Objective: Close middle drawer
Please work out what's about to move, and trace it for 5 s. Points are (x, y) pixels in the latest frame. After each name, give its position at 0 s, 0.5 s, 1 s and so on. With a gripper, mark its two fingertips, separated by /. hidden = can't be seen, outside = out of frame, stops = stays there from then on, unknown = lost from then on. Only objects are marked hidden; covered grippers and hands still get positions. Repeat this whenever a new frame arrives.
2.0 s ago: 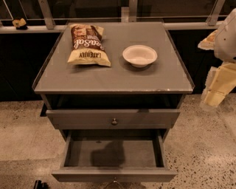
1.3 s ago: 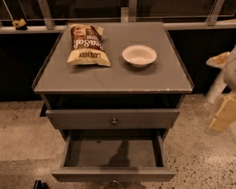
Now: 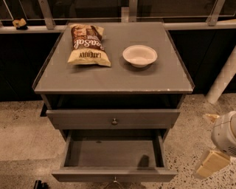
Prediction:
robot gripper with yellow fingers: (205, 116)/(197, 176) (205, 128)/(193, 181) (205, 140)/(190, 182) (206, 140)/(191, 182) (207, 148)/(195, 184) (208, 161)/(201, 188) (205, 169)/(202, 188) (198, 173)/(201, 188) (192, 177)/(199, 188) (192, 180)/(199, 188) (184, 185)/(194, 188)

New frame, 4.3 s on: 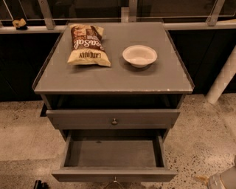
gray wooden drawer with metal knob: (115, 157) (115, 157) (115, 157) (115, 157) (115, 157) (115, 152) (115, 146) (115, 141) stops
robot gripper with yellow fingers: (194, 178)/(201, 188) (187, 183)/(196, 188) (180, 185)/(190, 188) (173, 184)/(183, 188) (168, 179)/(177, 188) (163, 172)/(173, 188) (156, 161)/(169, 188) (152, 152)/(163, 185) (153, 156)/(163, 187) (153, 160)/(161, 188) (153, 159)/(153, 188)

